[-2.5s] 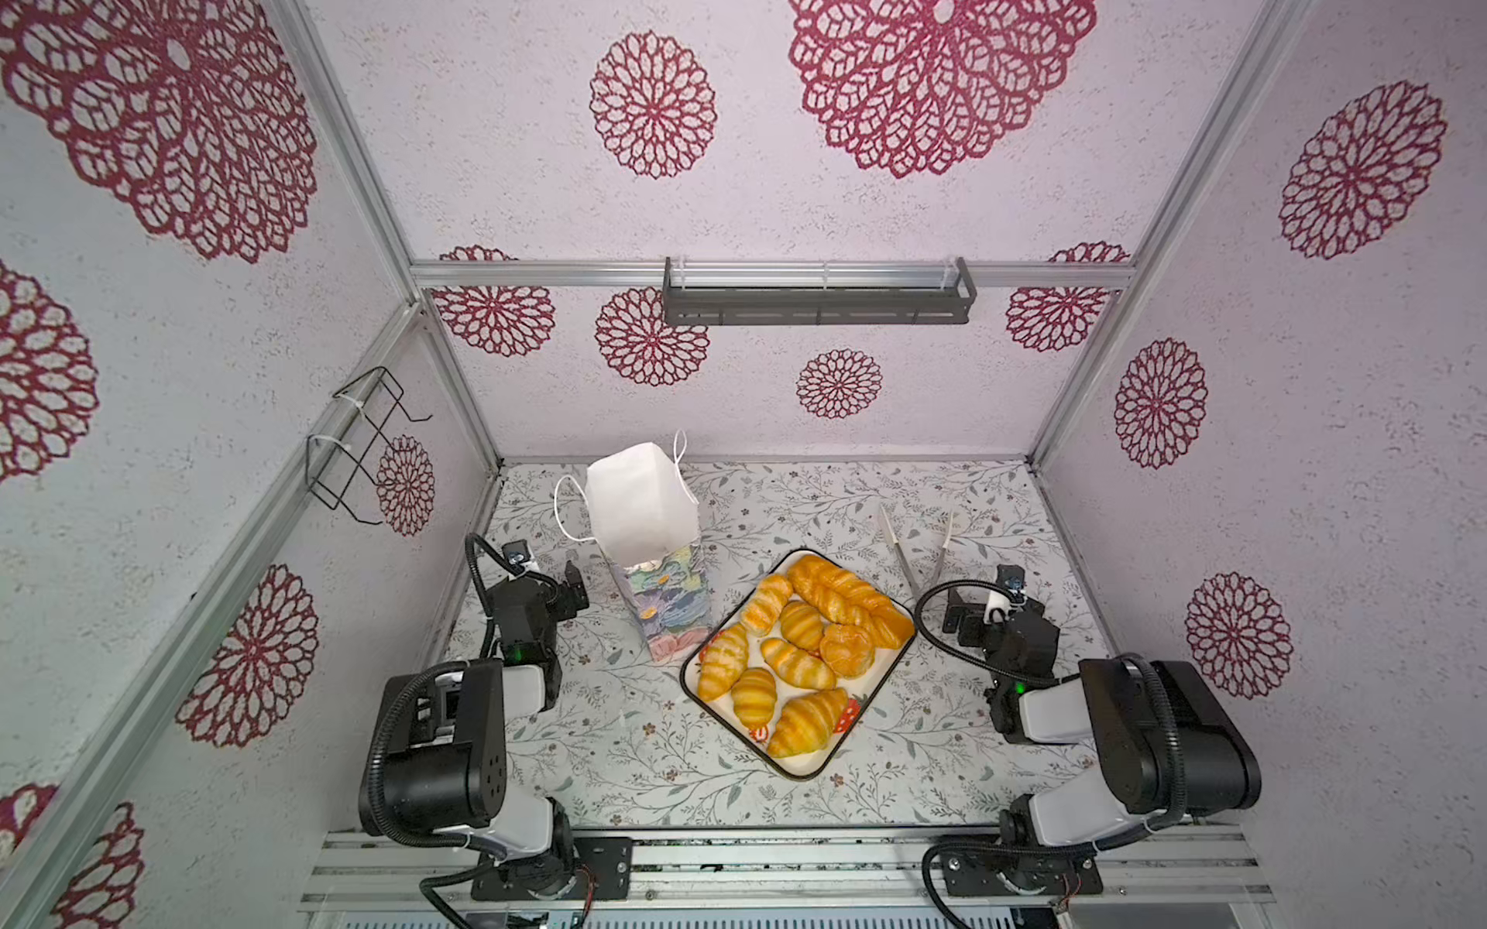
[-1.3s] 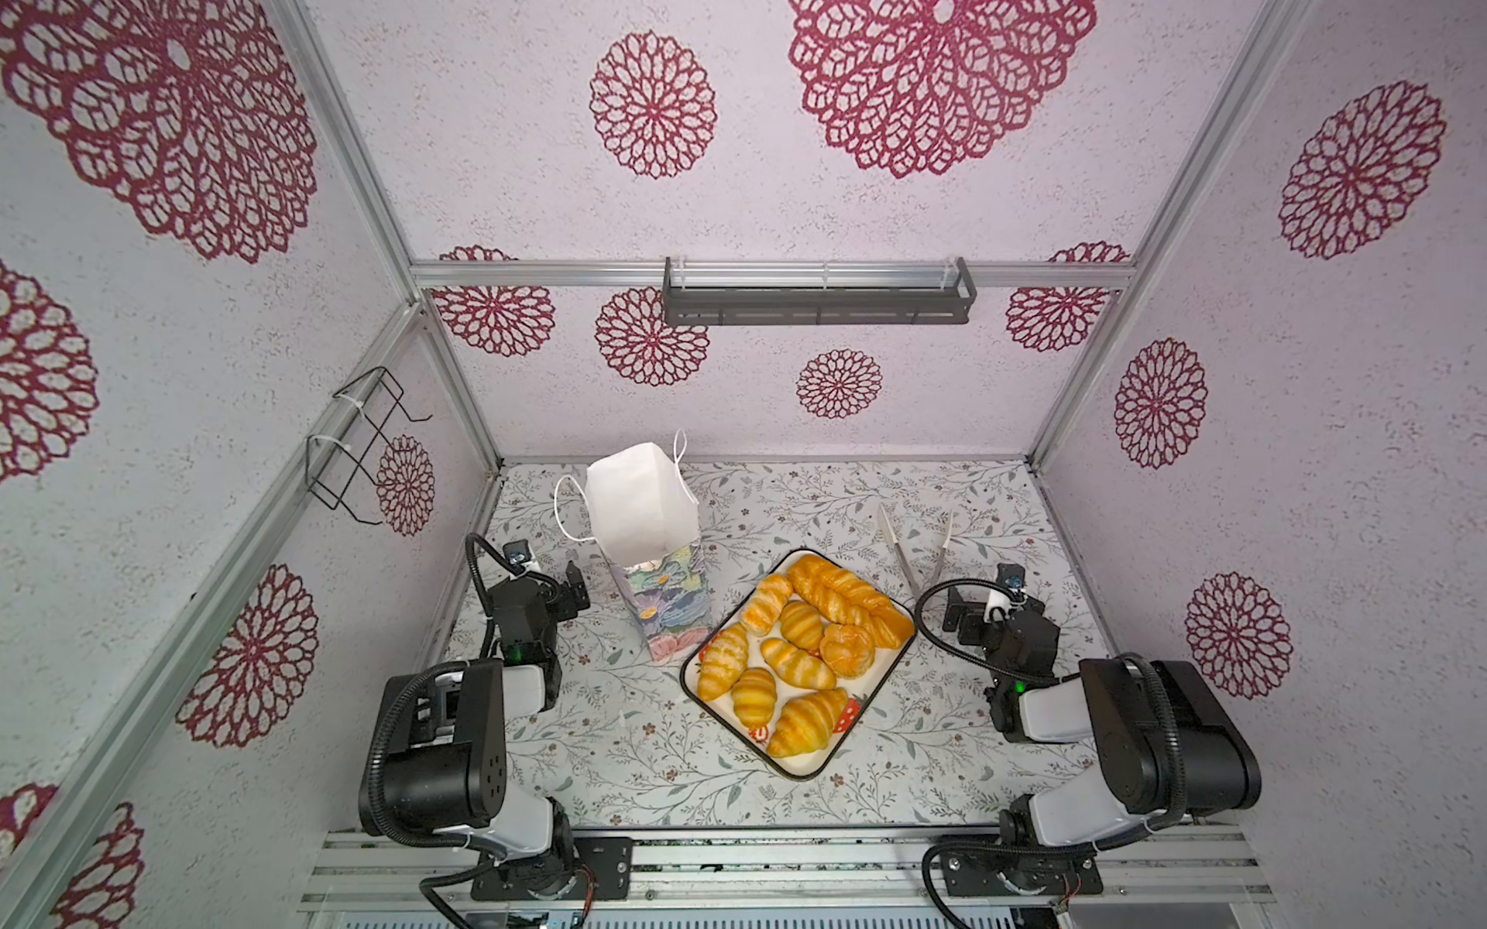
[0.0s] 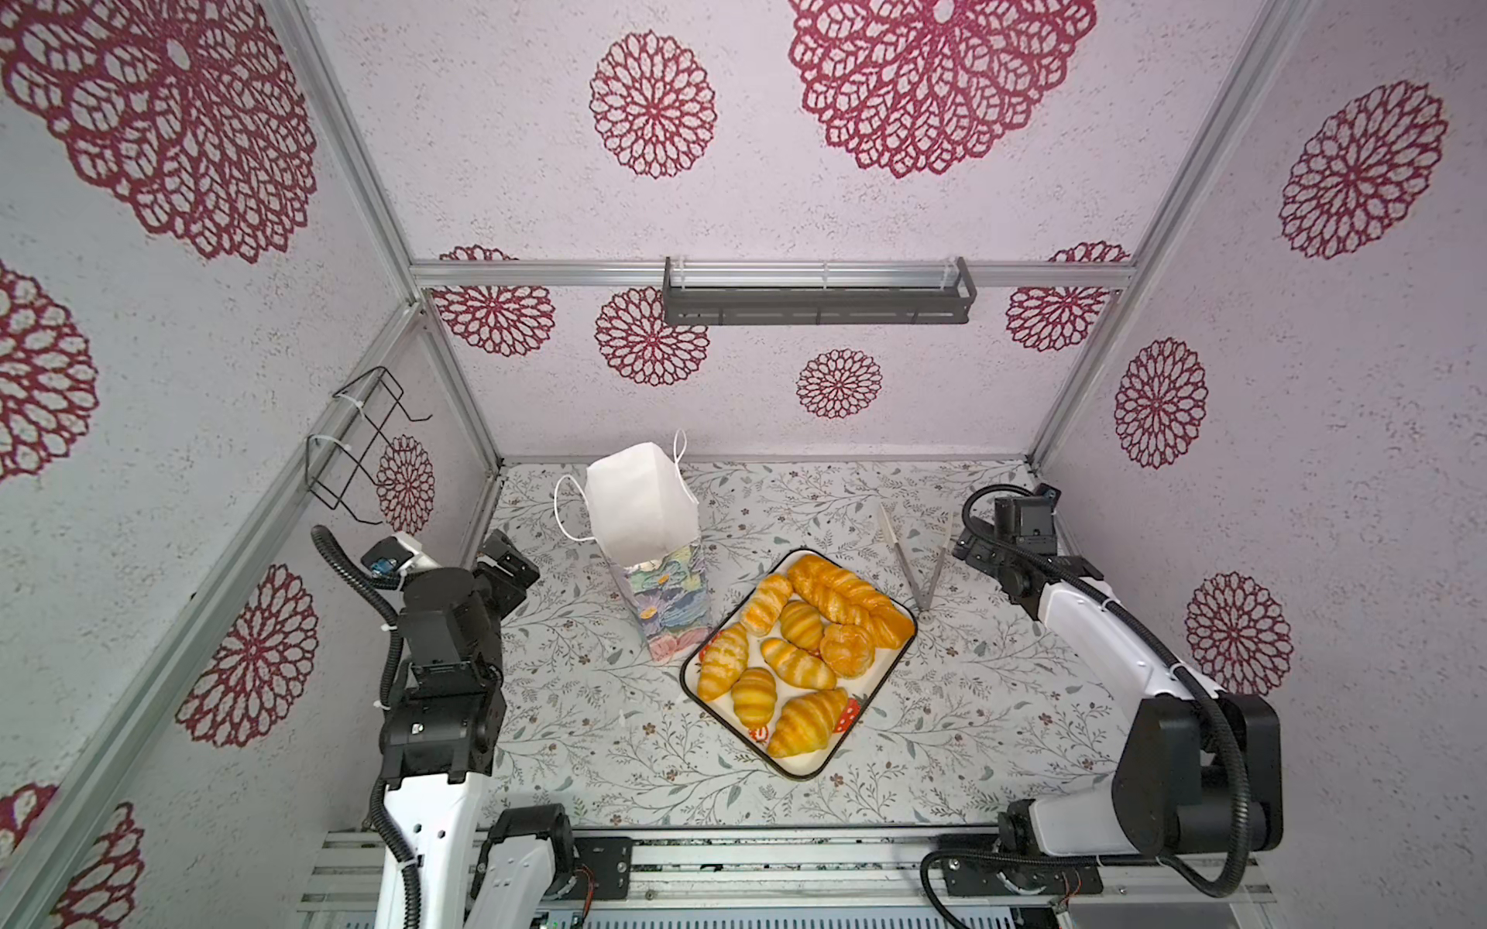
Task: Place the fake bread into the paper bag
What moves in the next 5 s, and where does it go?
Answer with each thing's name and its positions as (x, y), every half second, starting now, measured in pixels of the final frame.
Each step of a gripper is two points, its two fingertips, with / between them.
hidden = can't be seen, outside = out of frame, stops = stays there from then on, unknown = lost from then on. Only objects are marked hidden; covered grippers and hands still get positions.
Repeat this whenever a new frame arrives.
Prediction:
robot's left gripper: (443, 586)/(499, 535) (470, 537)/(532, 497) (507, 521)/(564, 492) (536, 523)/(558, 513) (538, 527)/(550, 522) stops
robot's right gripper: (972, 537)/(1029, 565) (937, 518)/(996, 537) (920, 527)/(979, 541) (913, 541)/(971, 555) (903, 568)/(959, 578) (895, 570)/(948, 576) (894, 579)/(943, 584) stops

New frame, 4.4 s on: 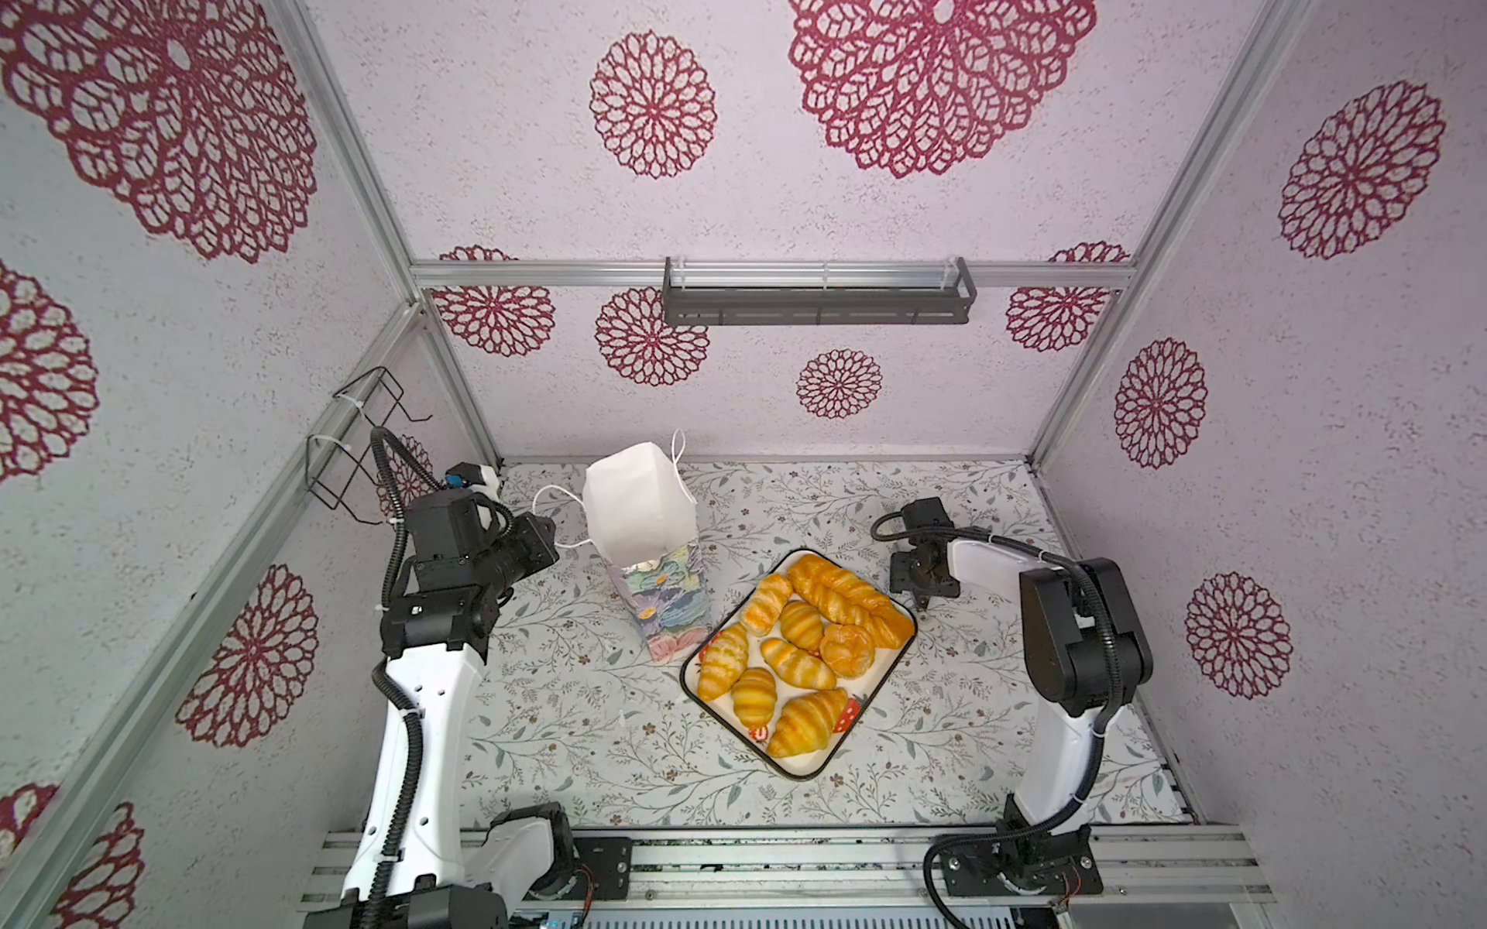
white-tipped tongs: (920, 562) (920, 560) (920, 557) (920, 557) (923, 557) (927, 557) (931, 554) (922, 556) (907, 576) (899, 606) (898, 631)
robot's right gripper: (900, 581)/(938, 585) (899, 582)/(940, 585) (899, 569)/(939, 574) (897, 572)/(939, 577) (904, 570)/(931, 574) (913, 570)/(933, 573) (919, 574)/(934, 576) (908, 560)/(924, 561) (890, 584)/(907, 583) (879, 627)/(897, 624) (889, 651)/(913, 646)

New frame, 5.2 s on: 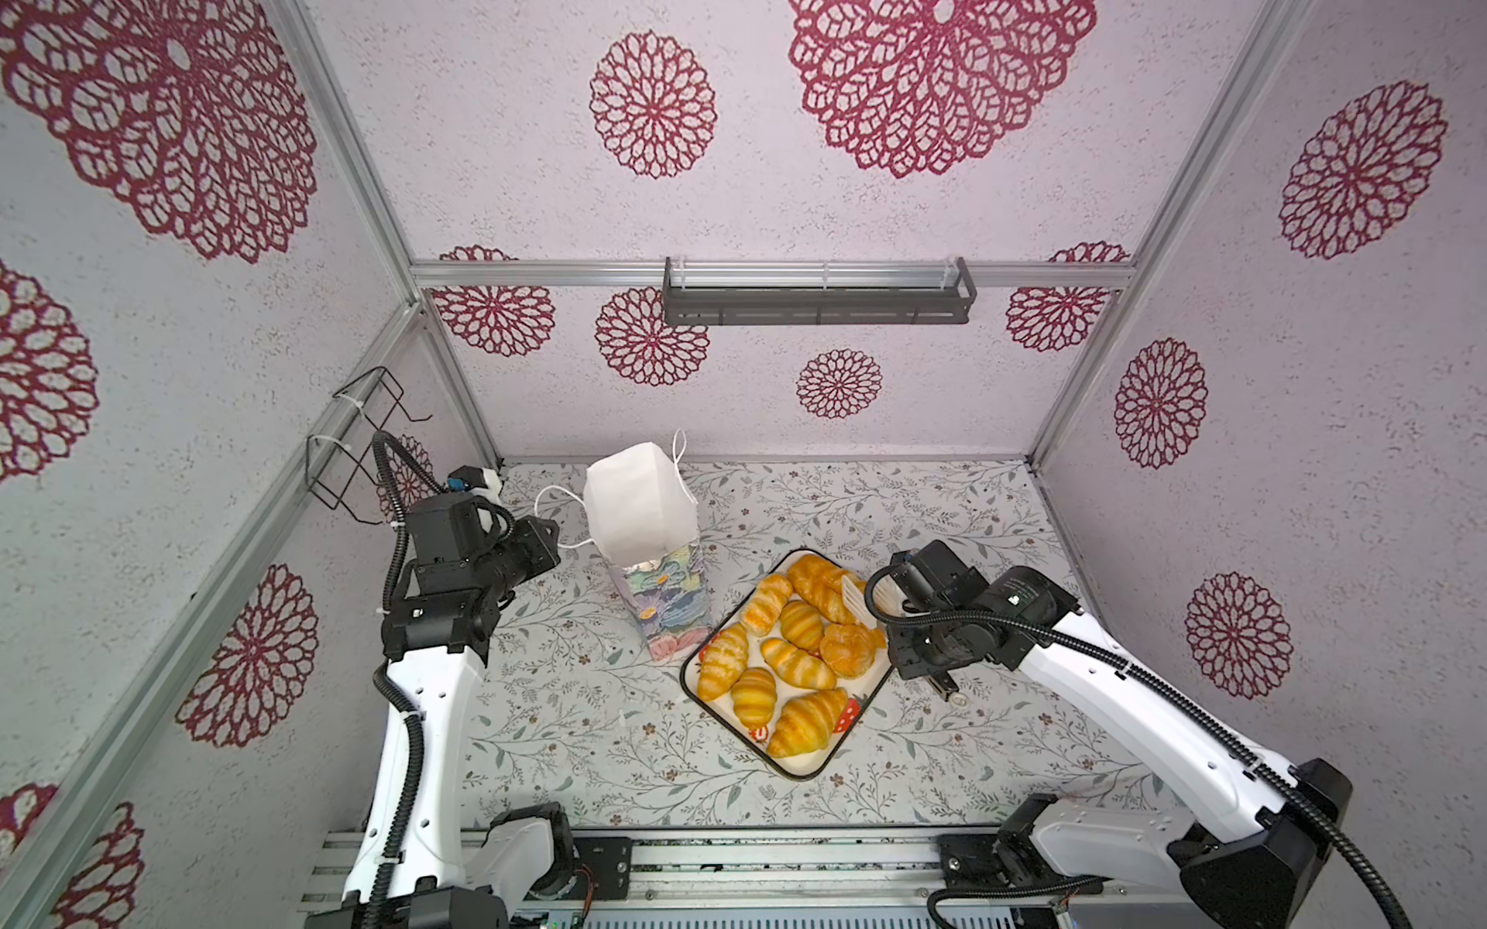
white-tipped tongs: (899, 636) (901, 667) (899, 675) (897, 678) (892, 676) (892, 673) (894, 662) (895, 623) (869, 565) (810, 537) (745, 537)
round knotted bread roll: (846, 650) (846, 650) (846, 650) (846, 650) (844, 648) (843, 646) (843, 634) (835, 584) (795, 518) (719, 489) (652, 495)
robot's right gripper: (890, 659)/(918, 652) (897, 697)/(926, 690) (899, 704)/(923, 699) (898, 709)/(923, 704) (893, 709)/(917, 704) (898, 708)/(910, 705) (898, 690)/(911, 687) (899, 655)/(912, 653) (869, 585)/(882, 582) (803, 565)/(816, 559) (740, 569)/(752, 561)

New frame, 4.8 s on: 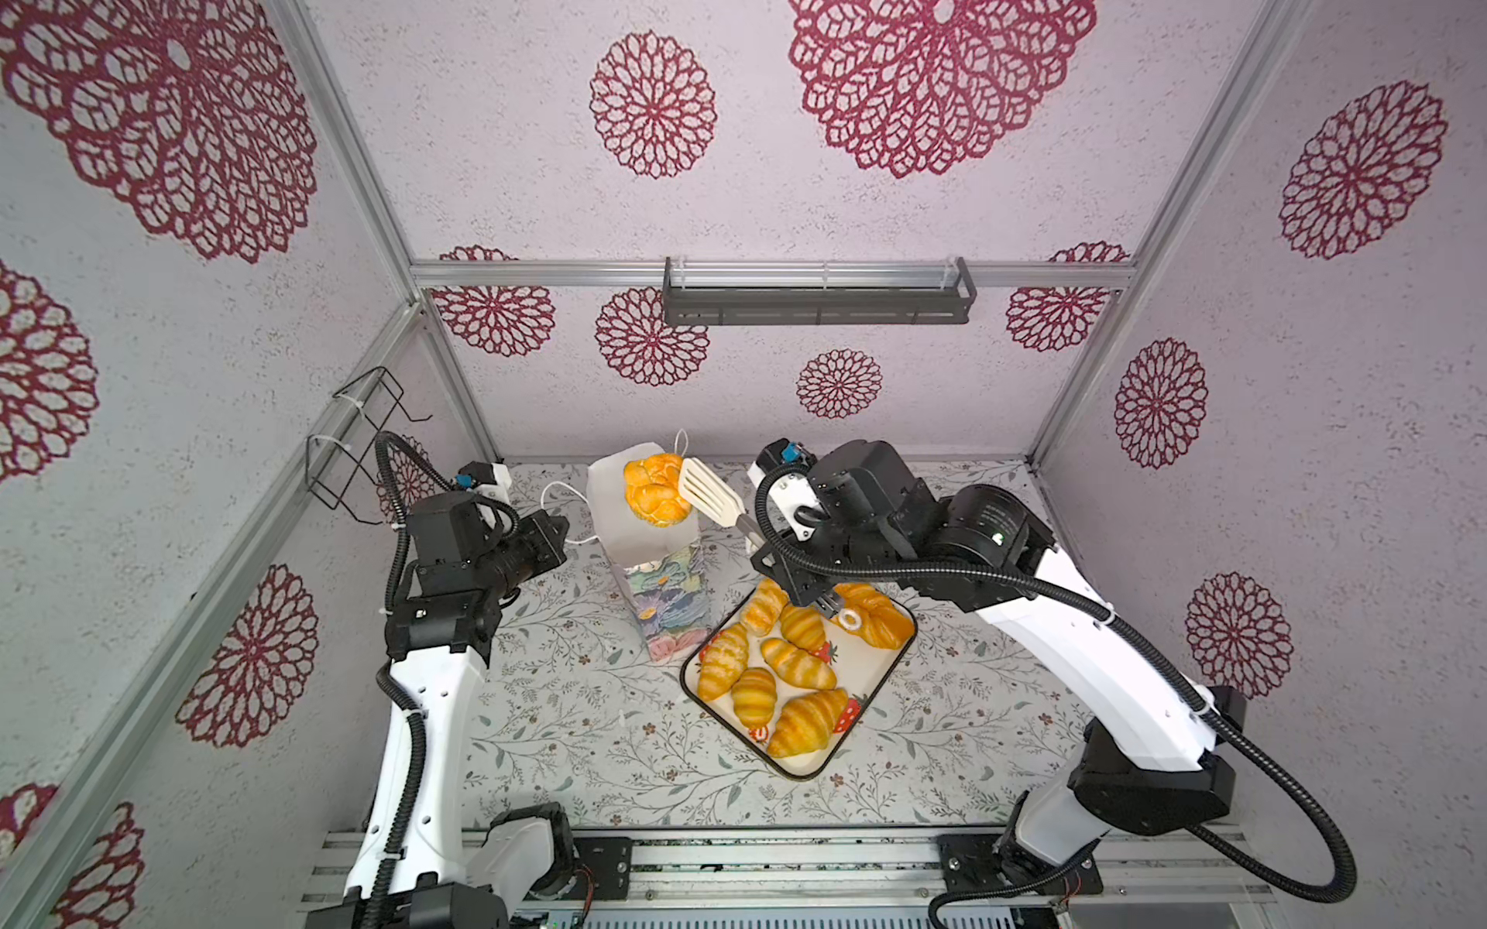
white-tipped tongs: (757, 534) (721, 542) (698, 545) (693, 542) (699, 534) (699, 532) (699, 523) (733, 524) (778, 530) (823, 562) (848, 608)
round knotted bread roll: (658, 488) (642, 509) (631, 517) (628, 514) (634, 504) hidden hidden hidden hidden hidden hidden
robot's right gripper: (755, 563)/(767, 556) (730, 574)/(741, 567) (715, 572)/(727, 565) (711, 568)/(722, 561) (713, 558)/(724, 551) (708, 561)/(726, 550) (703, 548)/(725, 535) (730, 556)/(752, 543) (776, 557)/(801, 543) (825, 591)/(850, 578) (846, 634)/(874, 621)

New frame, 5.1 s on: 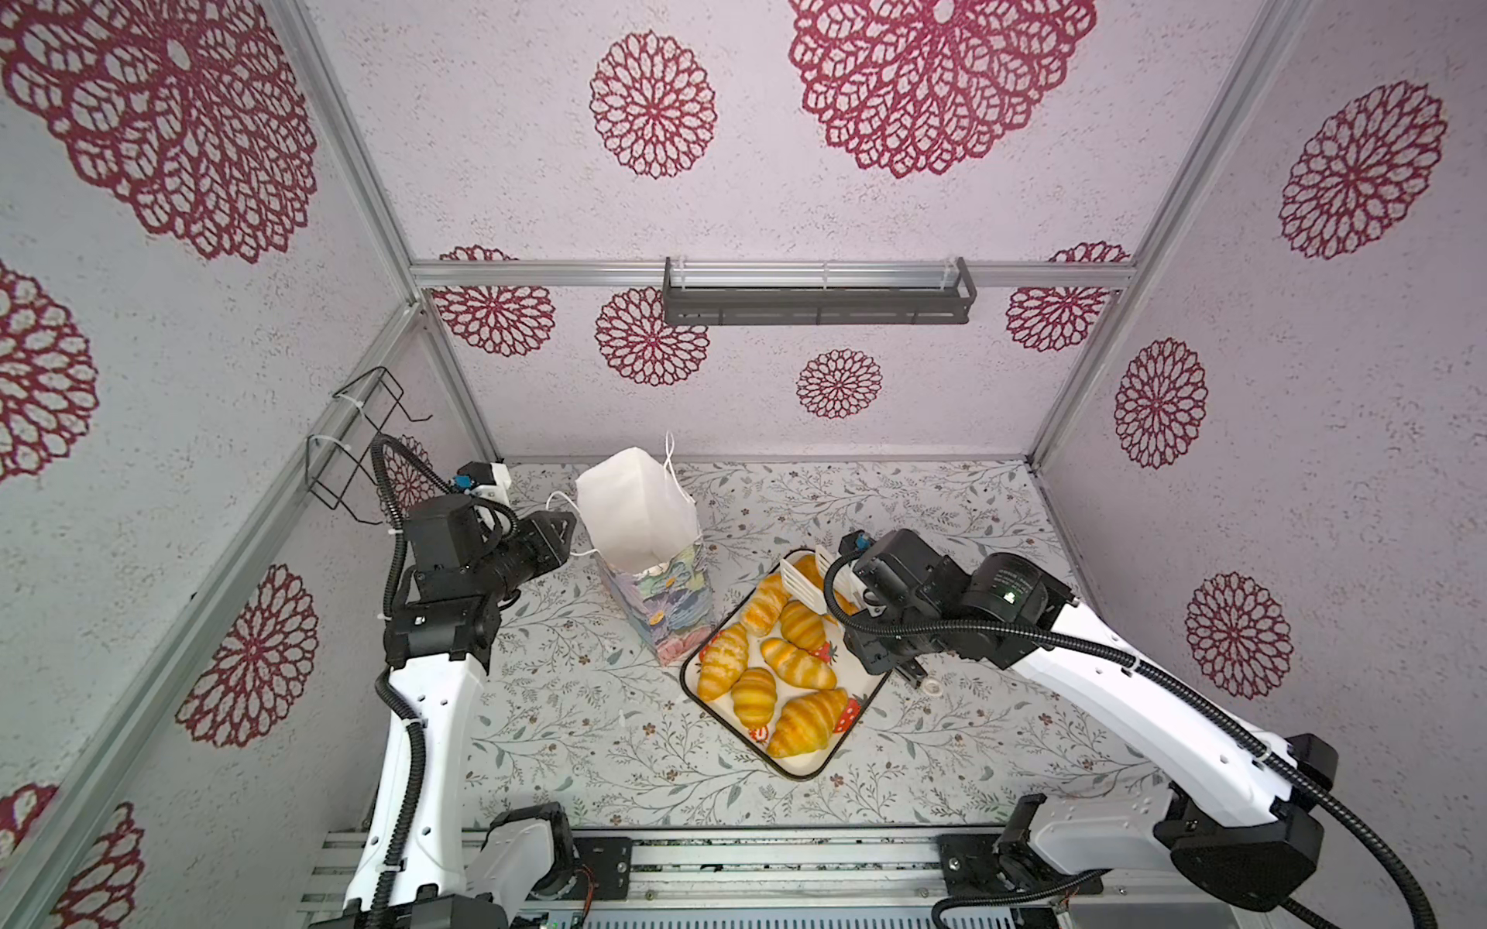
white-tipped tongs: (853, 618) (850, 643) (848, 641) (840, 637) (839, 636) (834, 634) (834, 634) (838, 634) (847, 634) (830, 596) (809, 552)
striped oval bread roll: (802, 625) (802, 625) (802, 625) (802, 625) (802, 625) (804, 622) (804, 622) (807, 620) (810, 618) (786, 570) (757, 514)
robot's right gripper: (848, 643)/(876, 630) (851, 667)/(882, 654) (852, 667)/(884, 656) (840, 667)/(872, 657) (836, 668)/(867, 659) (831, 667)/(862, 658) (827, 667)/(857, 659) (834, 665)/(854, 660) (848, 662)/(864, 657) (842, 631)/(858, 627) (812, 575)/(829, 569)

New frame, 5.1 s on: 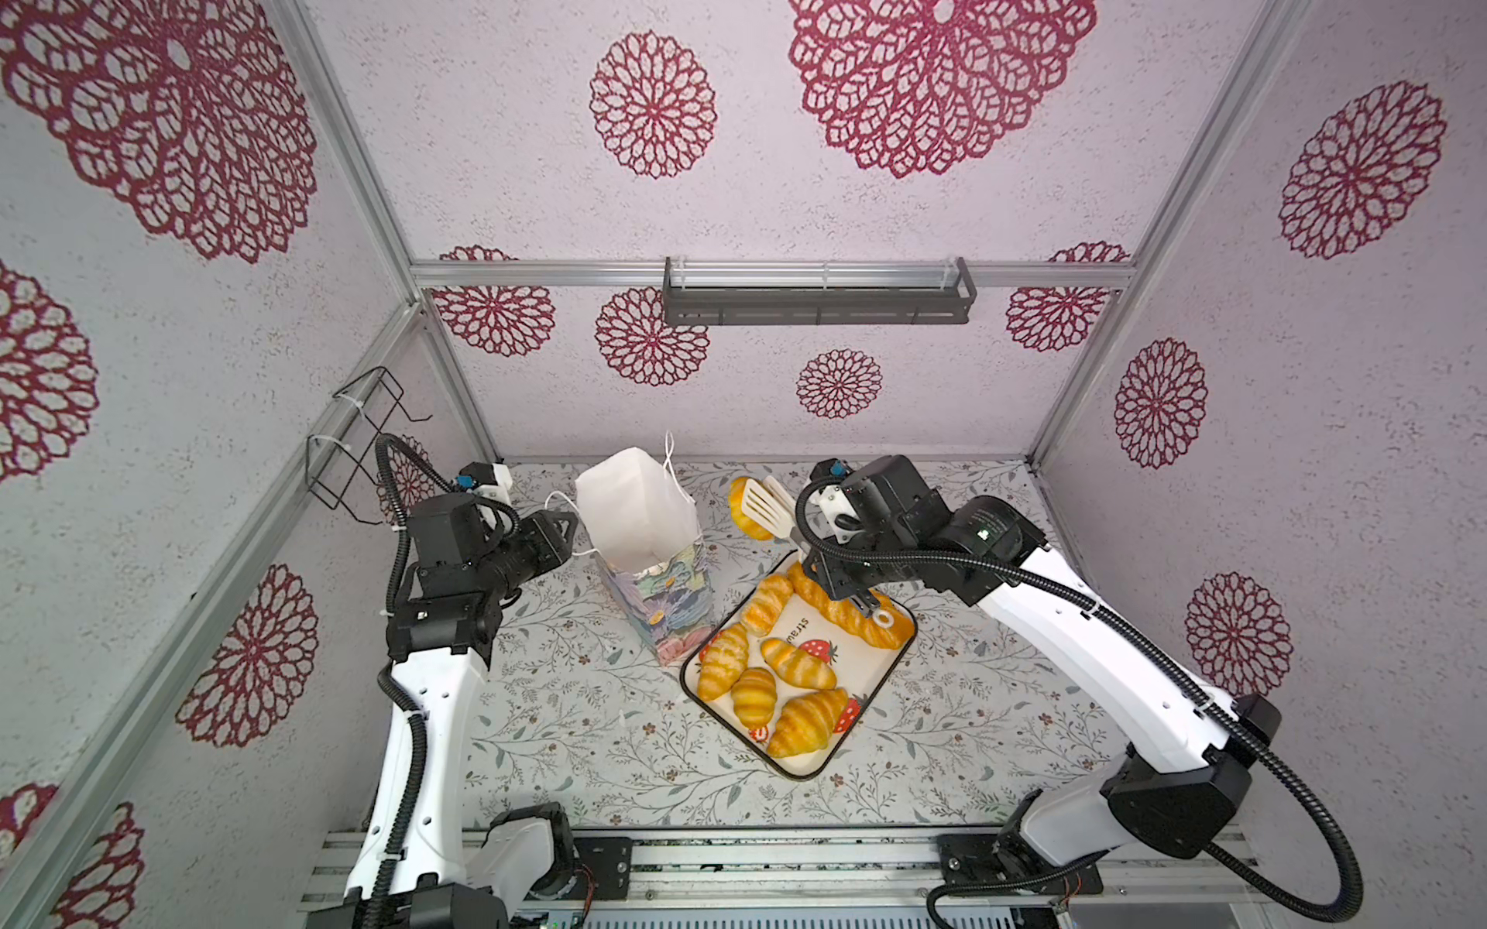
white-tipped tongs: (806, 546) (759, 540) (713, 539) (697, 544) (690, 547) (688, 545) (688, 538) (694, 526) (719, 518) (771, 528) (806, 548)
striped oval bread roll: (753, 506) (704, 502) (655, 502) (644, 512) (639, 515) (637, 513) (630, 544) (622, 569) stops
robot's right gripper: (805, 570)/(823, 564) (762, 563)/(780, 554) (719, 563)/(737, 553) (706, 570)/(723, 560) (698, 569)/(715, 558) (693, 568)/(713, 555) (688, 566)/(717, 547) (687, 562)/(717, 542) (714, 544)/(746, 524) (764, 553)/(797, 535) (805, 595)/(838, 582)

